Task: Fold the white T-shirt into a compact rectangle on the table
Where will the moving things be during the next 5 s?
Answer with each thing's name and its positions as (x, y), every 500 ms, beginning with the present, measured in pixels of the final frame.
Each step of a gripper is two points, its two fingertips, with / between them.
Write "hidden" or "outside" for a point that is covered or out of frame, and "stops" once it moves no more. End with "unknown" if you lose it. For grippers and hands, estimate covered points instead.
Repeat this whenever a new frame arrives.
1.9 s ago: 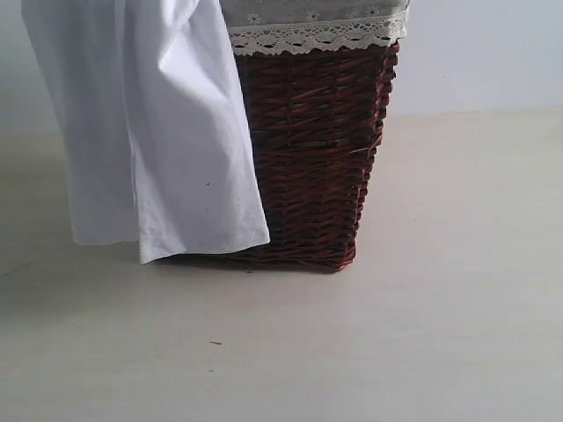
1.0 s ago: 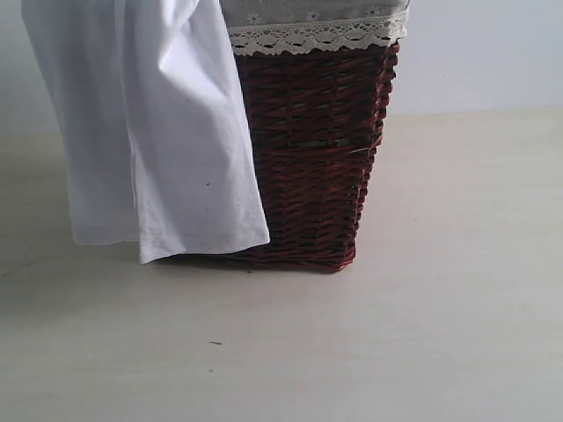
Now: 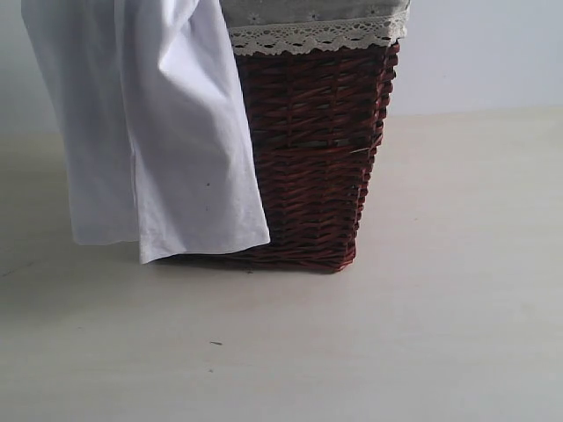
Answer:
white T-shirt with red lettering: (151, 125) (151, 125) (141, 121) (131, 117) (122, 103) (117, 45) hidden hidden hidden (208, 186) (154, 300)
robot's left gripper: outside (31, 58)/(83, 98) (118, 85)/(174, 112) (173, 112)/(183, 117) outside outside outside outside outside outside (8, 158)/(9, 159)
robot's right gripper: outside outside (556, 94)/outside (551, 100)/outside (550, 102)/outside (550, 103)/outside (536, 112)/(561, 97) (535, 113)/(561, 98) (535, 113)/(561, 98) (520, 127)/(557, 107) (519, 130)/(557, 110)

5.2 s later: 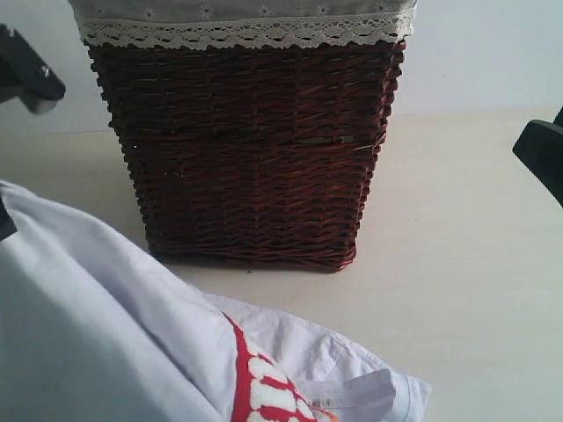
white T-shirt with red lettering: (141, 338) (158, 356) (158, 356) (158, 356) (158, 356) (158, 356) (158, 356) (158, 356) (158, 356) (190, 332) (240, 318)
dark wicker basket: (249, 126) (249, 126) (249, 126) (262, 112) (284, 91) stops
robot's left gripper: outside outside (157, 122)/(185, 130) (249, 135)/(250, 136) (290, 111)/(290, 111) outside outside outside outside (109, 61)/(109, 61) (197, 250)/(197, 250)
robot's right gripper: (519, 131)/(557, 111) (513, 141)/(549, 124) (439, 203)/(460, 189) (447, 198)/(447, 197) (450, 202)/(450, 202) (359, 313)/(374, 293) (352, 394)/(373, 365) (374, 382)/(398, 362) (363, 399)/(365, 396) (330, 214)/(333, 212) (497, 12)/(502, 10)

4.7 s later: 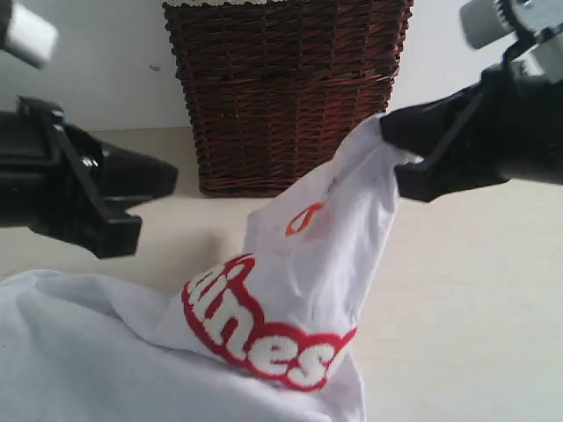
white T-shirt with red lettering: (211, 316) (260, 319) (297, 322) (285, 326) (270, 323) (255, 320) (255, 320) (255, 320) (259, 314) (252, 318) (247, 323)
robot's left gripper: (172, 174)/(173, 174) (203, 297)/(204, 297) (206, 404)/(206, 404) outside (40, 346)/(41, 346) (127, 261)/(128, 262) (121, 267)/(122, 267) (123, 264)/(124, 264) (127, 255)/(128, 255) (130, 250)/(130, 250) (127, 259)/(128, 260)
robot's right gripper: (383, 122)/(387, 120) (516, 54)/(522, 53) outside (531, 167)/outside (502, 167)/(552, 158) (470, 190)/(513, 184) (444, 267)/(480, 265) (439, 261)/(456, 259) (447, 196)/(449, 195) (366, 326)/(367, 324) (367, 306)/(377, 295)

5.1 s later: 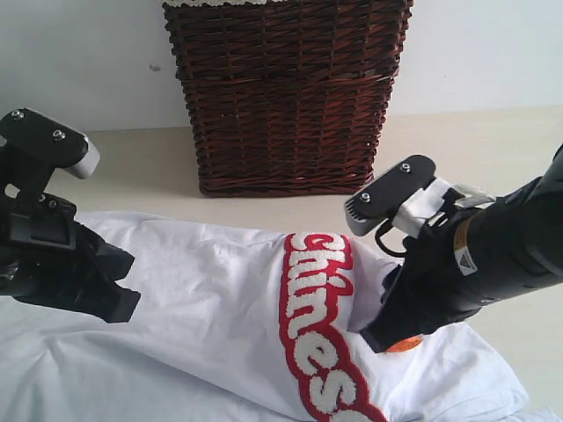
white T-shirt with red lettering: (246, 324) (246, 324) (246, 324) (245, 328) (243, 332) (242, 334) (242, 334) (254, 328) (270, 320) stops
robot's left gripper: (127, 263)/(127, 264) (129, 259)/(129, 260) (129, 259)/(129, 260) (129, 260)/(129, 261) (125, 236)/(126, 236) (68, 180)/(69, 180) (68, 187)/(68, 187) (68, 187)/(68, 187) (67, 190)/(68, 190) (67, 192)/(68, 192) (67, 196)/(67, 196)
robot's right gripper: (386, 311)/(412, 289) (382, 215)/(444, 190) (360, 265)/(406, 240) (392, 260)/(393, 259) (344, 234)/(345, 232) (287, 376)/(309, 310) (344, 305)/(385, 284) (342, 290)/(344, 289) (383, 215)/(387, 213) (396, 276)/(435, 256) (391, 261)/(426, 255)

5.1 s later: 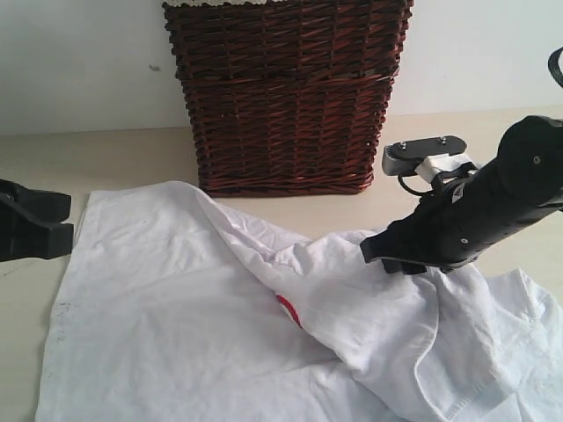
white T-shirt with red lettering: (271, 324) (269, 321) (268, 321) (268, 321) (268, 321) (268, 321) (277, 310) (317, 287) (325, 293) (317, 303) (312, 307)
robot's left gripper: (67, 202)/(68, 203) (68, 201)/(69, 201) (68, 225)/(68, 225) (68, 224)/(68, 224) (68, 223)/(69, 223) (68, 224)/(69, 224) (68, 224)/(69, 224) (68, 224)/(69, 224) (92, 257)/(93, 257) (134, 392)/(134, 392) outside
robot's right gripper: (384, 268)/(417, 262) (376, 237)/(392, 233) (364, 237)/(390, 232) (369, 238)/(395, 232) (386, 240)/(413, 235) (382, 260)/(407, 254) (392, 223)/(393, 223) (518, 55)/(520, 54) (485, 69)/(522, 46) (486, 84)/(519, 76) (515, 74)/(542, 69)

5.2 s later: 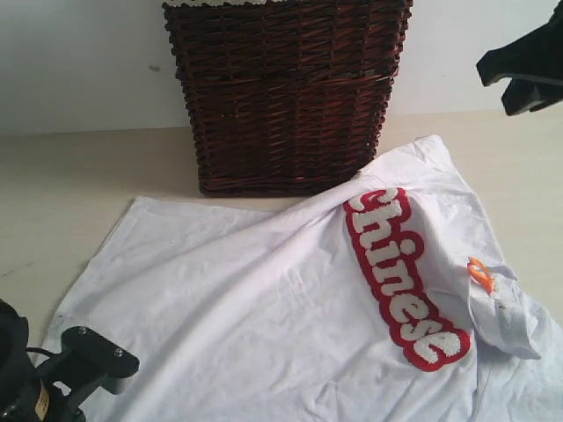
white T-shirt with red lettering: (310, 309) (304, 309) (304, 309) (306, 309) (306, 309) (304, 308) (290, 307) (284, 309) (296, 311) stops
robot's left gripper: outside outside outside outside (111, 350)/(112, 351) (144, 221)/(145, 221) (91, 233)/(92, 234) (138, 235)/(138, 235) (402, 405)/(403, 405) outside outside
robot's right gripper: (499, 111)/(520, 108) (511, 246)/(555, 238) (476, 220)/(476, 220) (456, 188)/(457, 188) (471, 117)/(474, 117) (506, 120)/(506, 120) (496, 126)/(496, 126) (492, 133)/(493, 133) (513, 91)/(513, 91) (515, 80)/(516, 80) (515, 77)/(515, 77)

